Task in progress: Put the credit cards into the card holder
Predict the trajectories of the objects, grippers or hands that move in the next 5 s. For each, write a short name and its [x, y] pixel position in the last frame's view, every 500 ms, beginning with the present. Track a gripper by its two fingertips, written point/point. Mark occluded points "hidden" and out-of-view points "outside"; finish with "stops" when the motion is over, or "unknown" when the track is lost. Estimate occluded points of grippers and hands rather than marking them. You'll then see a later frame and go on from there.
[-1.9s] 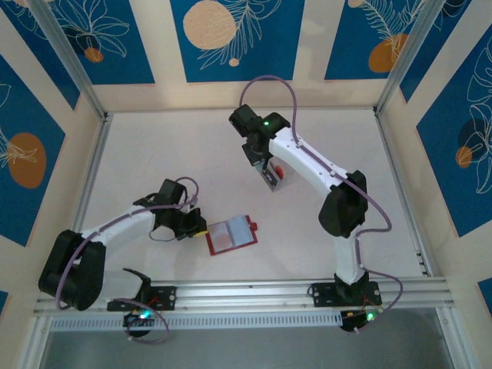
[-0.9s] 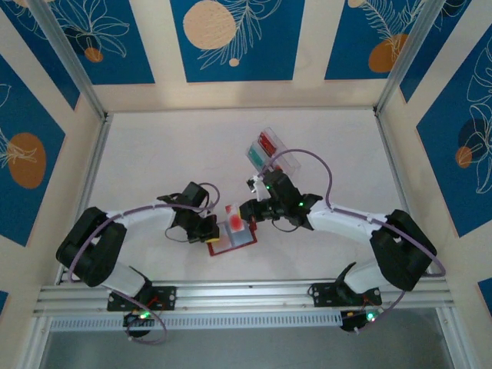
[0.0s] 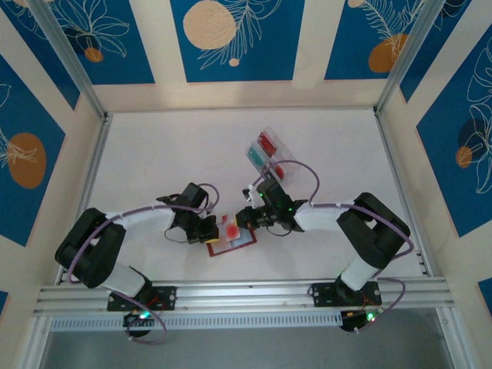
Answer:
white card with red circle: [231, 228] [230, 230] [231, 235] [227, 237] [222, 240] stops
robot's left gripper: [218, 239]/[218, 239] [218, 239]/[218, 239] [218, 240]/[218, 240] [217, 240]/[217, 240] [216, 239]/[216, 239] [205, 242]/[205, 242] [205, 248]/[205, 248] [205, 248]/[205, 248] [210, 246]/[210, 246] stops
robot's right gripper: [235, 222]/[235, 222] [235, 225]/[235, 225] [236, 229]/[236, 229] [231, 231]/[231, 231] [227, 234]/[228, 234] [228, 234]/[228, 234] [226, 234]/[226, 234] [221, 236]/[221, 236] [220, 233]/[228, 232] [238, 226]/[246, 224] [241, 230]/[248, 227]

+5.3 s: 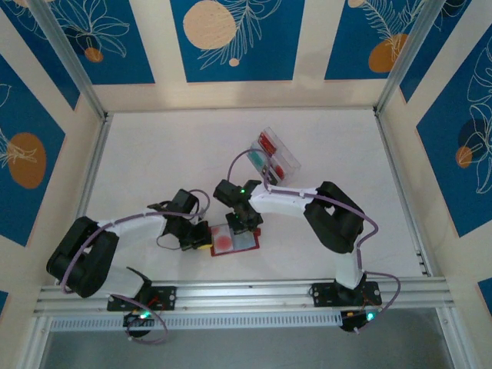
robot's left gripper: [211, 245]/[211, 245] [213, 244]/[213, 244] [213, 244]/[213, 244] [207, 243]/[207, 243] [200, 241]/[200, 241] [203, 230]/[204, 230] [214, 219]/[215, 218] [219, 218]/[220, 218] stops
robot's right gripper: [241, 230]/[244, 229] [240, 227]/[240, 227] [220, 229]/[228, 227] [207, 224]/[217, 223] [210, 214]/[221, 211] [260, 172]/[277, 171] [281, 160]/[296, 157] [273, 164]/[284, 159] [279, 164]/[287, 159] [282, 162]/[287, 159] [284, 161]/[287, 158]

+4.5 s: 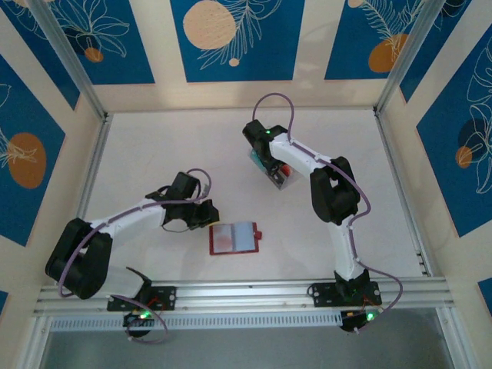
white card with red circle: [282, 166] [283, 165] [282, 164] [278, 164] [270, 173] [259, 195] [248, 214] [238, 226] [237, 230] [236, 234] [231, 237]
robot's left gripper: [219, 221]/[220, 220] [219, 221]/[219, 221] [219, 222]/[219, 222] [219, 222]/[219, 222] [217, 224]/[218, 224] [219, 230]/[220, 230] [218, 236]/[219, 236] stops
robot's right gripper: [282, 162]/[287, 159] [284, 161]/[287, 158] [284, 158]/[287, 156] [283, 158]/[284, 157] [277, 155]/[277, 155] [267, 176]/[267, 176] [248, 214]/[248, 214] [243, 222]/[243, 222] [242, 226]/[242, 226] [241, 231]/[241, 231] [242, 236]/[242, 236]

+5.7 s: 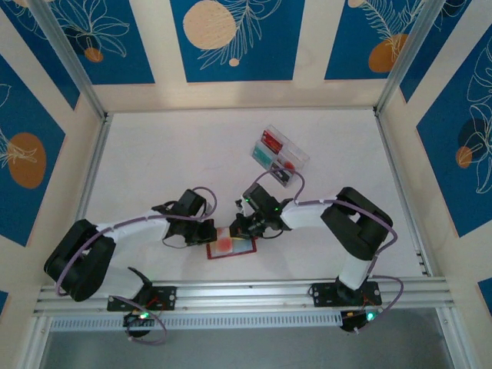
robot's left gripper: [215, 240]/[216, 240] [205, 235]/[206, 235] [207, 240]/[207, 240] stops
robot's right gripper: [230, 236]/[230, 236] [231, 235]/[231, 235] [229, 236]/[229, 236] [224, 238]/[225, 238] [231, 238]/[237, 237] [234, 225]/[241, 223] [237, 234]/[244, 230] [238, 234]/[238, 234] [233, 234]/[233, 234] [214, 232]/[219, 231] [208, 231]/[217, 230]

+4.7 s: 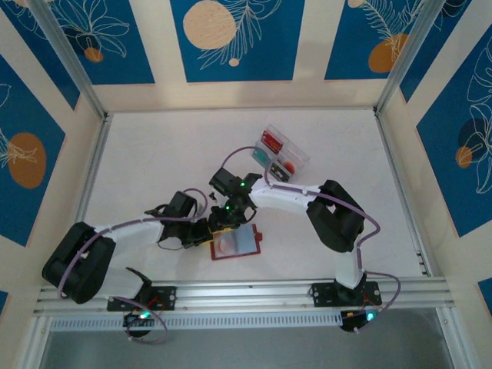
clear plastic card stand: [280, 155] [280, 155] [280, 155] [280, 155] [280, 155] [282, 154] [285, 152] [287, 149] [289, 147] stops
white card with red circle: [286, 164] [286, 164] [286, 164] [286, 164] [288, 164] [291, 161] [294, 159] [293, 157] [291, 156] hidden [253, 218]
robot's left gripper: [213, 240]/[213, 239] [205, 239]/[206, 238] [204, 225]/[206, 224] [223, 237]/[225, 236] stops
robot's right gripper: [213, 232]/[220, 231] [199, 222]/[208, 221] [223, 222]/[224, 222] [271, 157]/[285, 156] [286, 162]/[299, 157] [292, 159]/[300, 155] [296, 155]/[299, 153] [296, 151]/[296, 151] [295, 146]/[296, 146] [284, 151]/[284, 150] [263, 208]/[263, 208]

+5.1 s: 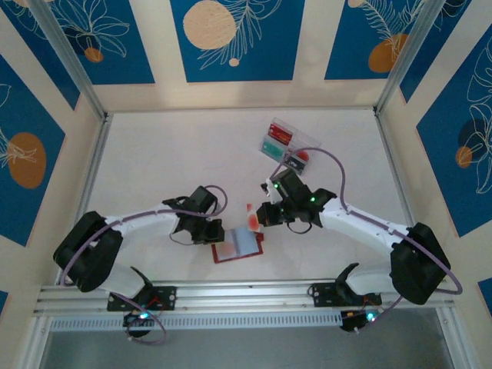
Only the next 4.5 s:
white card with red circle: [253, 218] [240, 228] [239, 232] [240, 234] [240, 235] [242, 234] [241, 232] [238, 230] [236, 231] [235, 233]
robot's right gripper: [258, 218]/[259, 218] [246, 228]/[246, 228] [245, 233]/[245, 233] [245, 235]/[245, 235] [245, 237]/[245, 237] [248, 232]/[249, 232] [247, 232]/[247, 232] [243, 230]/[243, 230] stops

